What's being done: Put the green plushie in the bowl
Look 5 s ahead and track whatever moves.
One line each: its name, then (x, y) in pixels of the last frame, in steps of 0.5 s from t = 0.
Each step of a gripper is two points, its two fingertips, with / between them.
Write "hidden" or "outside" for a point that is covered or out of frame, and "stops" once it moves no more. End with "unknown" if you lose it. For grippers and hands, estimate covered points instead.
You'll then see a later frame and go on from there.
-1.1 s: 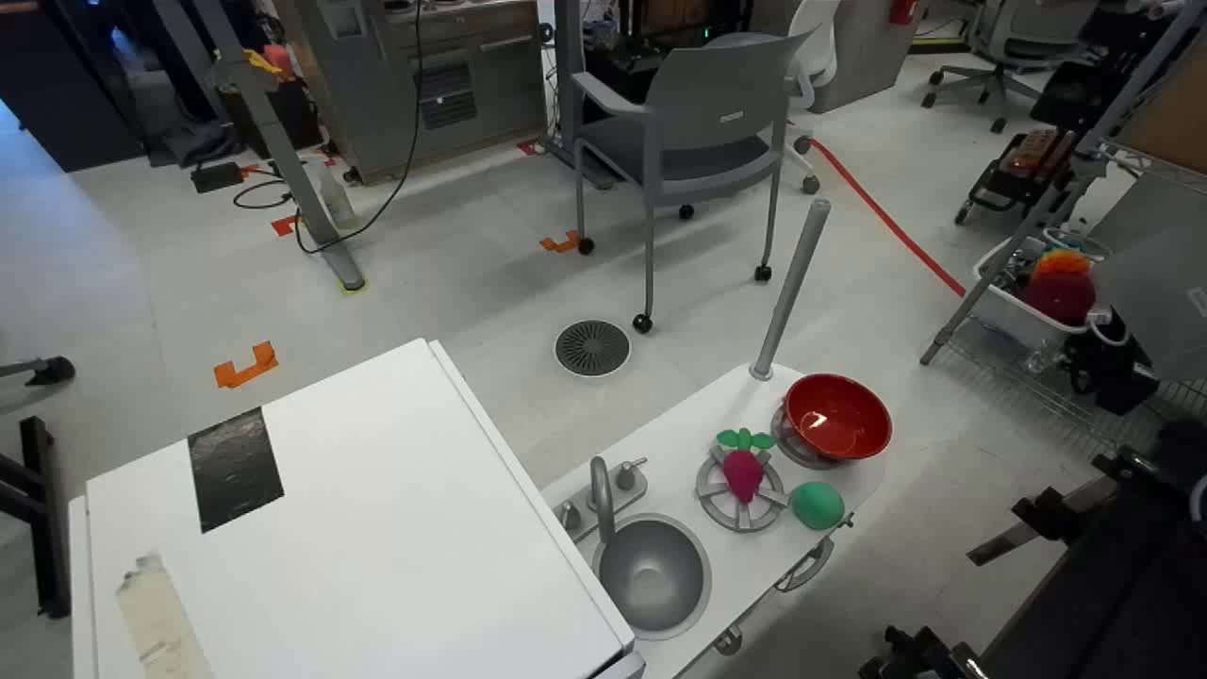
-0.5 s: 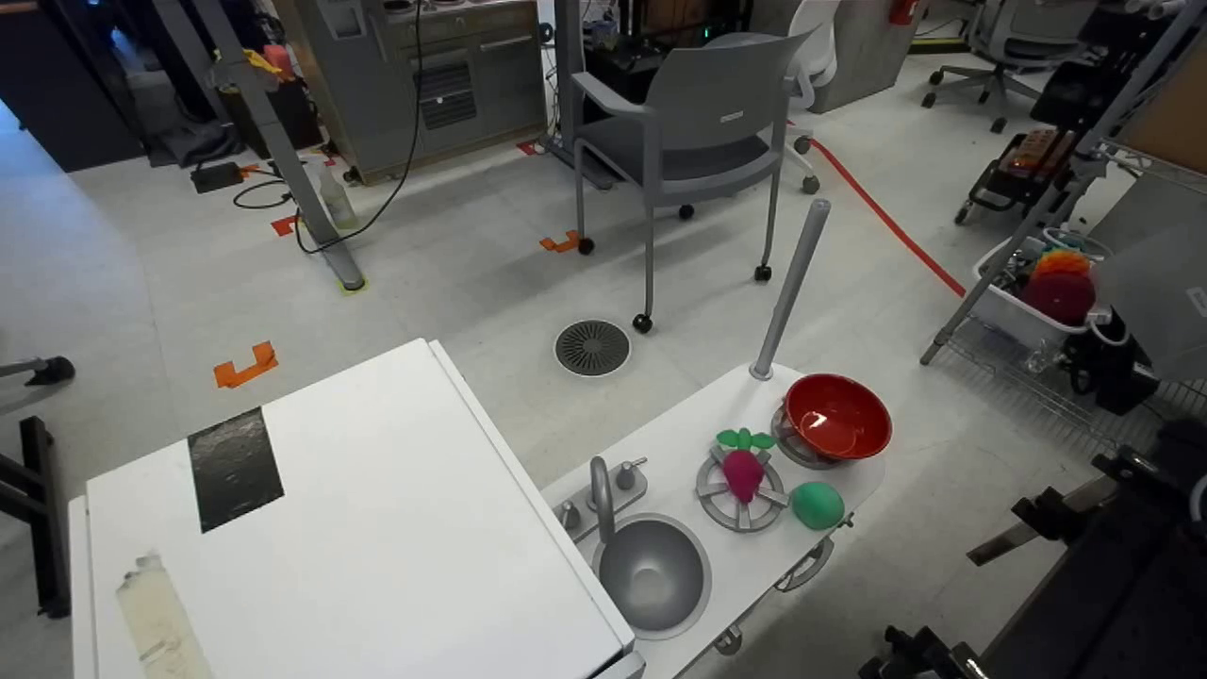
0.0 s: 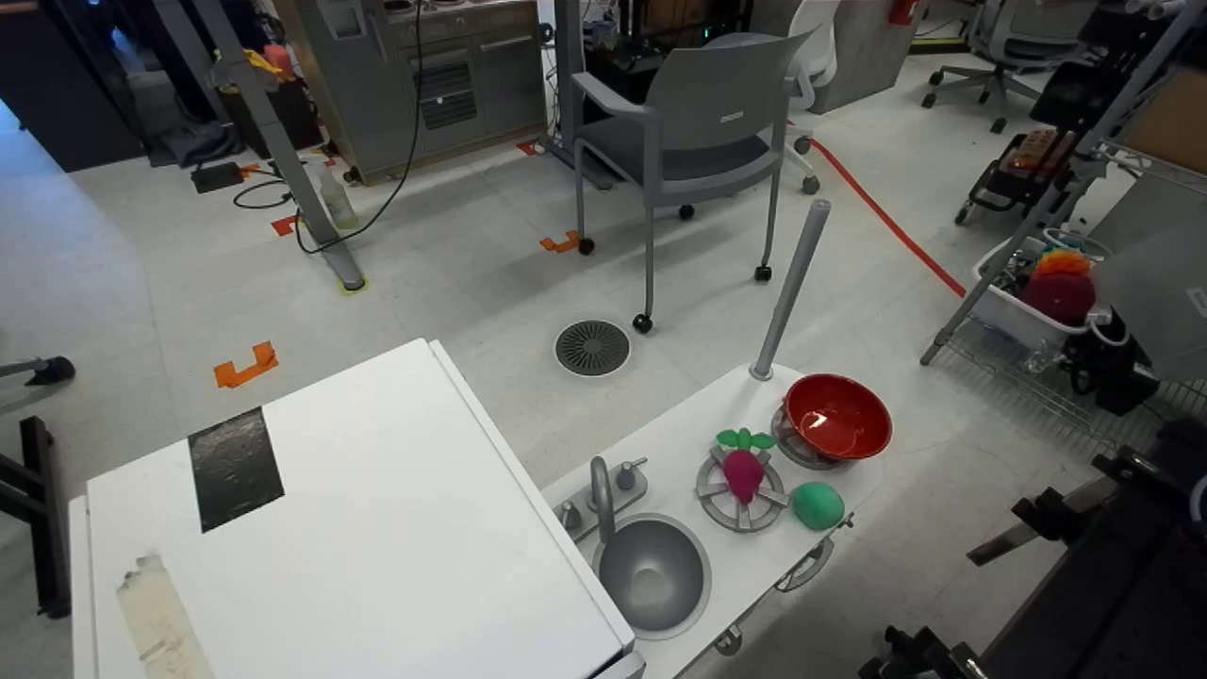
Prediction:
green round plushie: (817, 504) (817, 504) (817, 504) (817, 504) (817, 504) (819, 490) (823, 467) (827, 443) (832, 430) (838, 423) (842, 417)
gripper: outside/(1200, 73) (995, 317)/(932, 348) (917, 397)/(862, 429) (867, 443)/(816, 473) (849, 488)/(800, 519) (843, 500)/(803, 527) (820, 511)/(805, 524) (819, 469)/(807, 480) (861, 409)/(846, 416) (857, 405)/(843, 410) (861, 425)/(846, 431)

